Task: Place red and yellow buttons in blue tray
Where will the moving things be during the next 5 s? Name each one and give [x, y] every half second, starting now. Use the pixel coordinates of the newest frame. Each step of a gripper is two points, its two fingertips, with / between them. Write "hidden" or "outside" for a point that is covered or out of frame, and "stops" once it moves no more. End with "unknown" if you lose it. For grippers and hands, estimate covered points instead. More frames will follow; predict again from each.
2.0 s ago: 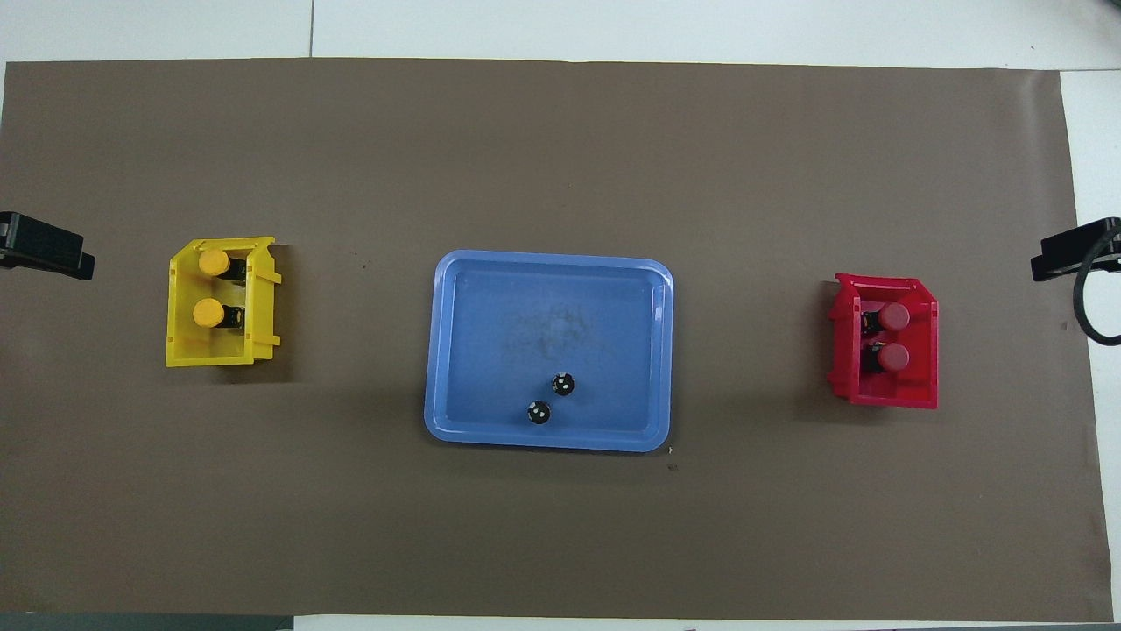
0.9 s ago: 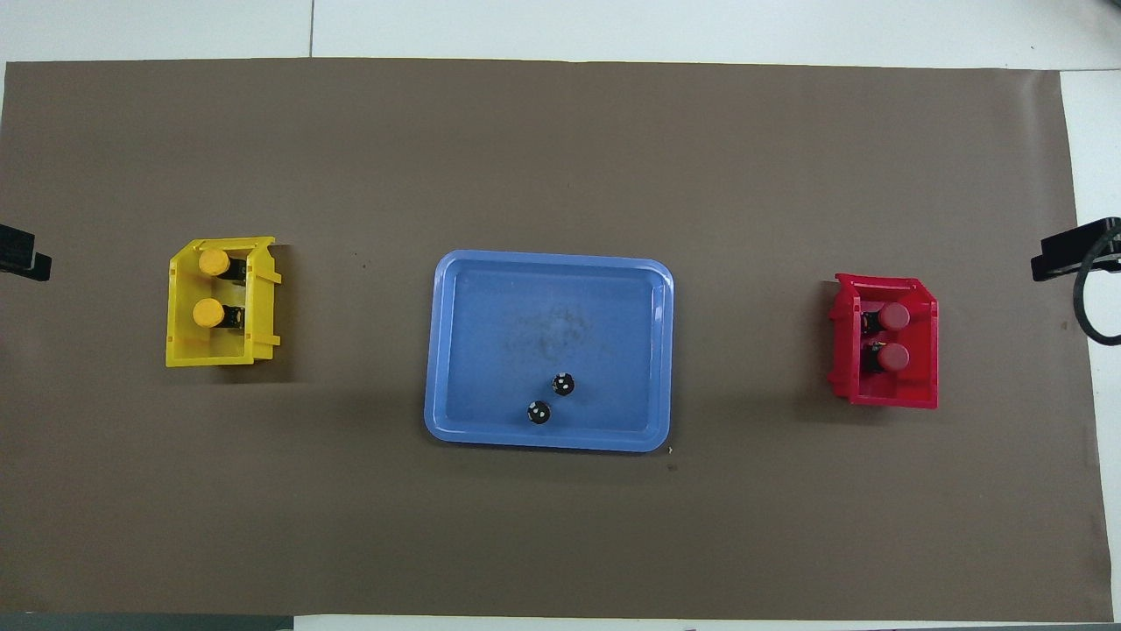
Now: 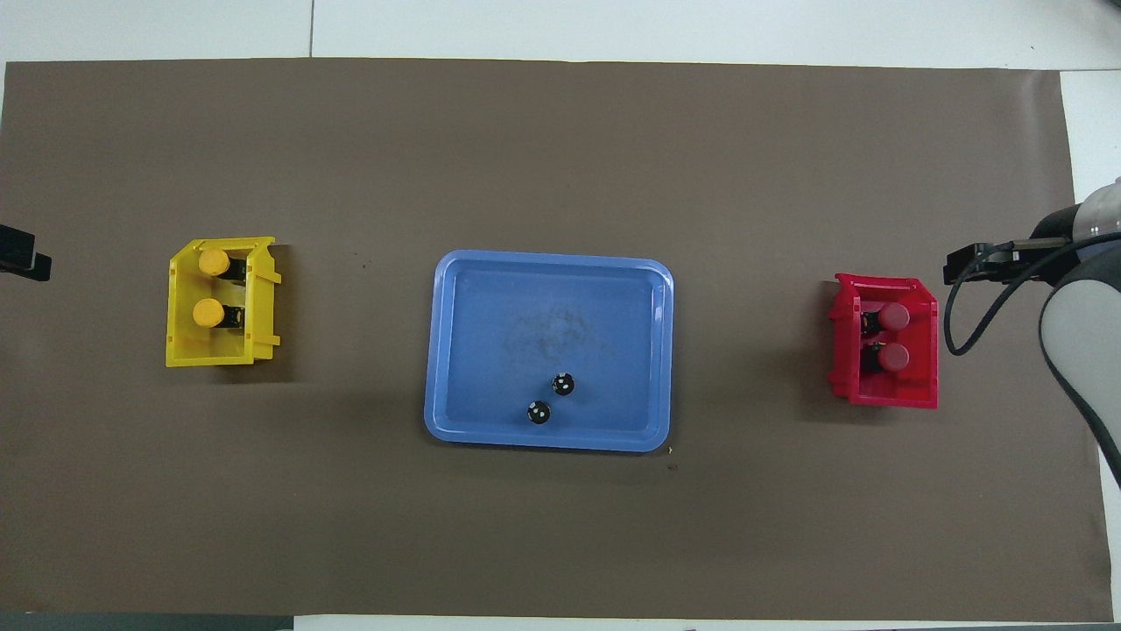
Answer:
red push button: [886, 319] [886, 319] [886, 319] [886, 319] [886, 319] [886, 319] [891, 316] [937, 289] [732, 245] hidden hidden
robot's left gripper: [34, 267]/outside [34, 268]/outside [49, 268]/outside [69, 268]/outside [75, 272]/outside [76, 278]/outside [77, 279]/outside [104, 255]/[6, 254] [201, 260]/[134, 259] [229, 249]/[182, 249] [233, 242]/[188, 244]
robot's right gripper: [1005, 273]/[950, 273] [947, 284]/[903, 284] [918, 292]/[879, 296] [912, 300]/[874, 305] [913, 301]/[874, 307] [911, 305]/[873, 311] [906, 307]/[877, 311] [970, 268]/[936, 273] [774, 219]/[737, 216] [598, 279]/[567, 274] [579, 306]/[551, 300]

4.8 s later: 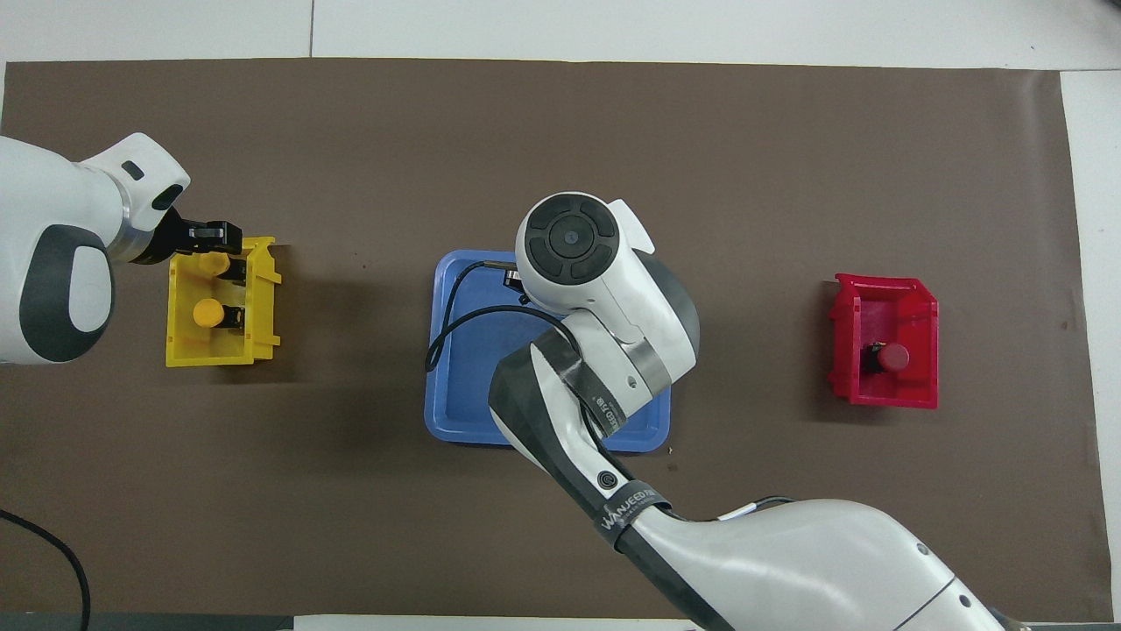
red push button: [886, 358] [886, 358] hidden hidden [886, 358] [886, 358] [886, 358] [886, 358] [892, 352] [864, 277] [679, 273]
yellow push button: [221, 265] [221, 265] [221, 265] [205, 258] [272, 255] [438, 281] [509, 306] stops
robot's left gripper: [231, 243]/[185, 244] [233, 245]/[189, 246] [233, 251]/[189, 253] [226, 256]/[197, 257] [219, 218]/[183, 220] [477, 279]/[448, 284] [508, 295]/[481, 301] [524, 301]/[480, 311] [395, 275]/[320, 291] [192, 260]/[113, 262] [207, 276]/[158, 280]
robot's right gripper: [578, 297]/[550, 291] [583, 311]/[549, 304] [755, 243]/[696, 241] [927, 303]/[871, 306] [929, 331]/[878, 332] [920, 337]/[870, 339] [921, 344]/[874, 346] [913, 351]/[871, 353] [909, 349]/[880, 350] [919, 270]/[884, 272] [676, 265]/[644, 260]

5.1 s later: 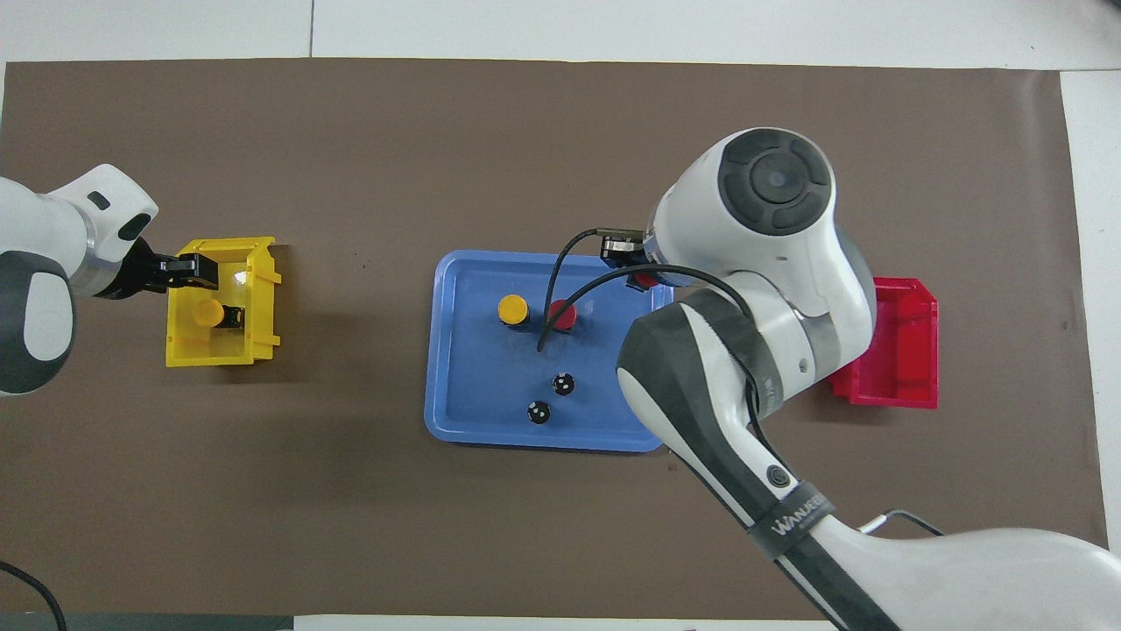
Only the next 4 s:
red push button: [638, 277] [631, 301] [636, 314] stops
yellow push button: [217, 314] [217, 314] [222, 311] [278, 290] [389, 309] [472, 321] stops
robot's left gripper: [209, 281]/[160, 284] [221, 303]/[174, 305] [217, 301]/[188, 303] [303, 280]/[270, 281] [458, 314]/[428, 317] [478, 309]/[448, 312] [474, 304]/[414, 310] [313, 289]/[231, 287] [142, 274]/[48, 274]
robot's right gripper: [658, 273]/[627, 269] [654, 297]/[626, 294] [683, 294]/[629, 287] [947, 213]/[854, 197] outside/[1054, 247] outside/[1109, 269] outside/[1101, 271] stops

